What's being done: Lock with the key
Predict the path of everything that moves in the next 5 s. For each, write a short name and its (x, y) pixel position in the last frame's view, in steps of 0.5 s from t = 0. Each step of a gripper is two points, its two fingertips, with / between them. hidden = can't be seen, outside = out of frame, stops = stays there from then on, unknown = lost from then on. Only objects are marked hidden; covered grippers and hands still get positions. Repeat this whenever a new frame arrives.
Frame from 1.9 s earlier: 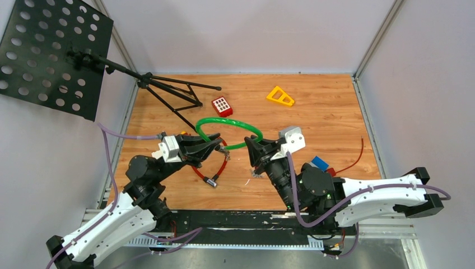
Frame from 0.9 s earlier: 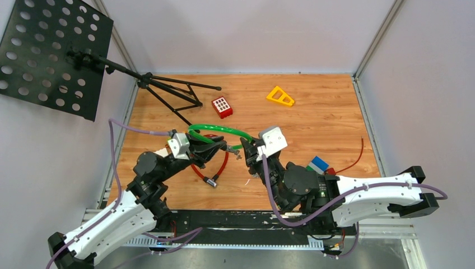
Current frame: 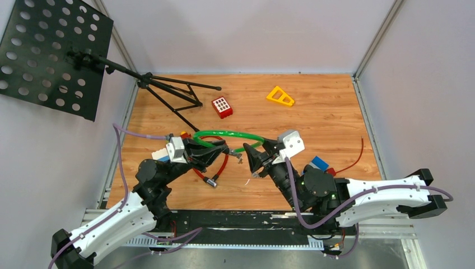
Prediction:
green cable lock: (229, 142) (239, 144) (236, 143) (232, 141) (229, 140) (229, 144) (222, 137) (213, 128) (206, 119) (198, 116) (194, 119)
silver keys of the green lock: (239, 158) (235, 160) (236, 160) (234, 158) (228, 155) (231, 159) (231, 158) (231, 157) (229, 152) stops
robot's left gripper: (227, 143)/(228, 145) (226, 146)/(227, 148) (224, 142)/(225, 144) (224, 141)/(225, 142) (221, 137)/(222, 139) (221, 141)/(222, 142) (218, 135)/(219, 137) (211, 126)/(212, 128) (209, 124)/(210, 125) (205, 122)/(205, 123) (205, 124)/(205, 126)
robot's right gripper: (245, 144)/(256, 137) (261, 142)/(273, 138) (251, 146)/(263, 141) (246, 146)/(248, 145) (240, 145)/(243, 144) (239, 153)/(250, 145) (240, 175)/(247, 161) (243, 177)/(251, 162) (235, 167)/(242, 151) (231, 158)/(237, 145) (224, 160)/(228, 146)

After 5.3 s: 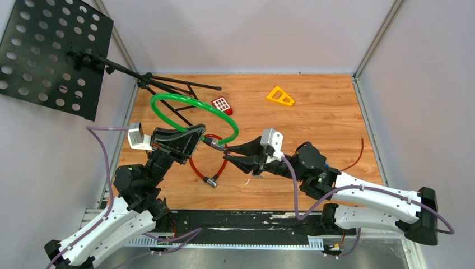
robot's right gripper: (223, 156)/(225, 149) (224, 148)/(225, 147) (223, 146)/(225, 141) (223, 148)/(226, 141) (225, 147)/(228, 142) (224, 147)/(225, 144) (225, 146)/(226, 144) (225, 146)/(226, 144) (220, 157)/(226, 141) (231, 150)/(240, 128) (223, 135)/(224, 132)

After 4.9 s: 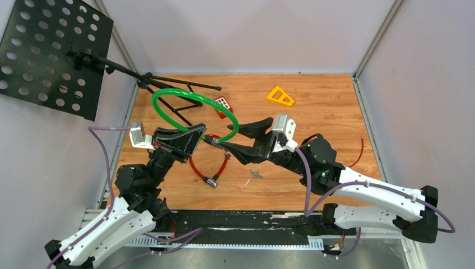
green cable lock: (195, 117) (197, 121) (202, 123) (200, 122) (198, 125) (200, 126) (200, 126) (203, 121) (196, 120) (218, 120) (233, 128)
silver keys of the green lock: (227, 154) (230, 155) (232, 157) (231, 154) (228, 154) (230, 154) (231, 153) (234, 152) (244, 155) (261, 152) (266, 168)
robot's left gripper: (205, 124)/(206, 125) (207, 128)/(207, 129) (211, 130)/(212, 131) (212, 126)/(213, 127) (207, 128)/(208, 129) (209, 128)/(209, 129) (209, 129)/(210, 130) (211, 127)/(212, 128) (206, 125)/(206, 126) (215, 130)/(216, 131) (220, 141)/(221, 141)
robot's right gripper: (221, 141)/(227, 126) (226, 136)/(227, 133) (229, 139)/(230, 136) (224, 146)/(230, 133) (233, 158)/(238, 143) (224, 159)/(228, 148) (226, 154)/(228, 149) (232, 151)/(234, 147) (239, 156)/(241, 151) (260, 151)/(263, 149) (265, 165)/(268, 164)

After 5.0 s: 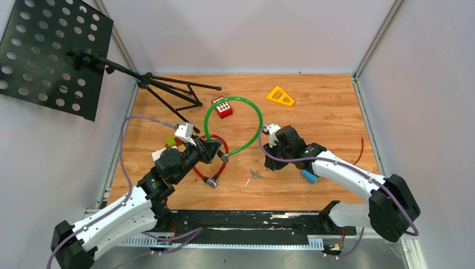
green cable lock: (233, 128) (236, 134) (238, 143) stops
small red padlock with thin red cable: (346, 163) (346, 163) (346, 163) (346, 163) (346, 163) (346, 163) (346, 163) (346, 163) (347, 151) (350, 135) (324, 116)
robot's left gripper: (220, 141)/(221, 141) (220, 147)/(222, 147) (220, 155)/(221, 155) (215, 152)/(227, 150) (205, 139)/(223, 138) (214, 125)/(232, 125) (216, 128)/(234, 129) (215, 129)/(233, 130) (216, 130)/(233, 132) (217, 131)/(235, 133) (229, 130)/(243, 134)
robot's right gripper: (265, 165)/(268, 164) (265, 171)/(273, 167) (277, 154)/(288, 150) (287, 151)/(302, 149) (322, 147)/(335, 155) (330, 143)/(343, 157) (335, 152)/(343, 168) (331, 158)/(338, 172) (331, 167)/(333, 170) (344, 160)/(345, 161) (326, 127)/(327, 127)

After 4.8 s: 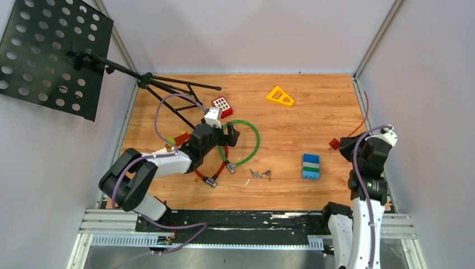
small red padlock with thin red cable: (351, 126) (293, 104) (258, 82) (246, 91) (233, 100) (225, 101) (231, 102) (241, 106) (260, 113) stops
robot's left gripper: (222, 129)/(239, 132) (243, 113)/(256, 122) (242, 120)/(255, 130) (242, 123)/(255, 132) (238, 125)/(250, 132) (237, 124)/(245, 128) (231, 126)/(234, 128) (253, 135)/(255, 138) (259, 143)/(260, 146) stops
robot's right gripper: (342, 139)/(342, 139) (286, 120)/(287, 120) (262, 97)/(262, 97) (252, 113)/(253, 112) (245, 117)/(245, 117) (235, 120)/(236, 119) (232, 120)/(239, 114) (248, 115)/(260, 108) (264, 128)/(278, 116) (269, 131)/(285, 117) (274, 102)/(289, 102)

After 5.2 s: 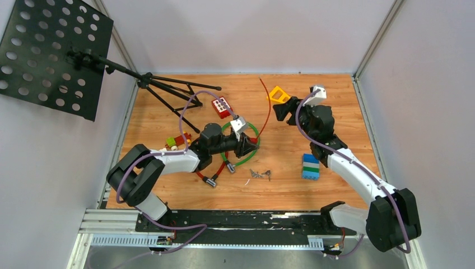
small red padlock with thin red cable: (262, 115) (262, 116) (271, 120) (276, 124) (280, 122) (285, 120) (289, 118) (280, 126) (276, 124) (273, 124) (268, 124)
robot's left gripper: (257, 144)/(259, 147) (258, 145)/(259, 148) (264, 148)/(265, 151) (267, 153)/(268, 156) (270, 155)/(269, 158) (270, 155)/(269, 159) (255, 134)/(264, 149) (239, 132)/(254, 143) (244, 135)/(259, 148) (249, 138)/(264, 151) (250, 140)/(259, 147)
robot's right gripper: (274, 106)/(287, 107) (273, 108)/(284, 110) (284, 106)/(295, 108) (283, 110)/(292, 110) (285, 109)/(288, 109) (286, 109)/(286, 109) (298, 105)/(299, 105) (291, 113)/(291, 113) (285, 113)/(285, 113) (283, 113)/(283, 113) (277, 114)/(277, 114)

